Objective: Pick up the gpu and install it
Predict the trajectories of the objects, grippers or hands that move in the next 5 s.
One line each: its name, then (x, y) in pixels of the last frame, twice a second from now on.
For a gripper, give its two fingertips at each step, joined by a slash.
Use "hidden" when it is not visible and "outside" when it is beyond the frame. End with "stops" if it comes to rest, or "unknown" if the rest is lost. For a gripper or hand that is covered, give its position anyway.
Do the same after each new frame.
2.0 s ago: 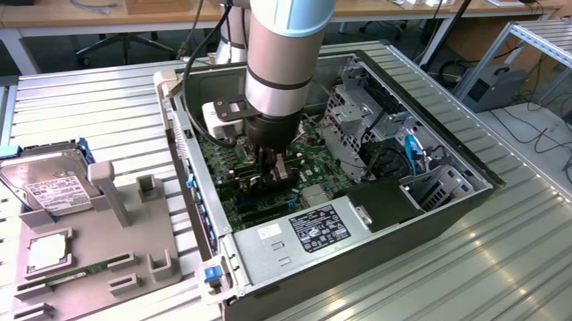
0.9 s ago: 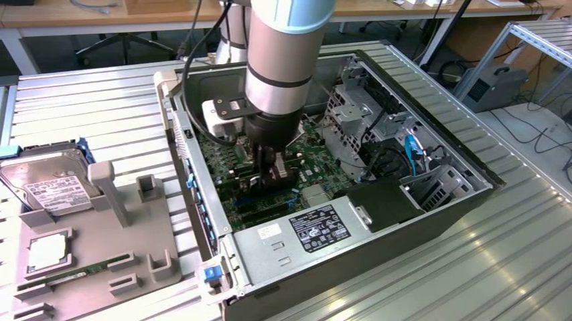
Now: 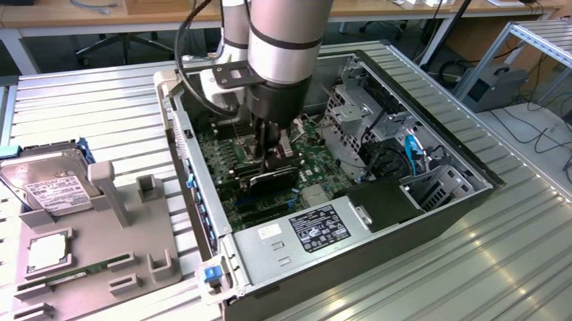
gripper: (262, 151)/(268, 166) (264, 139)/(270, 154) (264, 137)/(271, 153) (264, 137)/(271, 153) (264, 137)/(271, 153) (267, 144)/(268, 146) (267, 145)/(267, 145) (267, 148)/(267, 149) stops

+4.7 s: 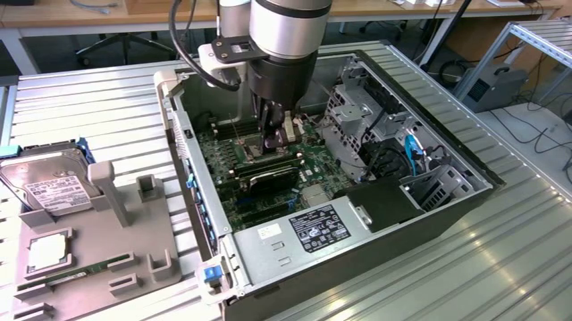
gripper: (267, 149)/(267, 149) (267, 152)/(267, 152) (267, 152)/(267, 152) (266, 155)/(266, 155) (266, 156)/(266, 156) (265, 161)/(265, 161) (264, 167)/(264, 167) stops

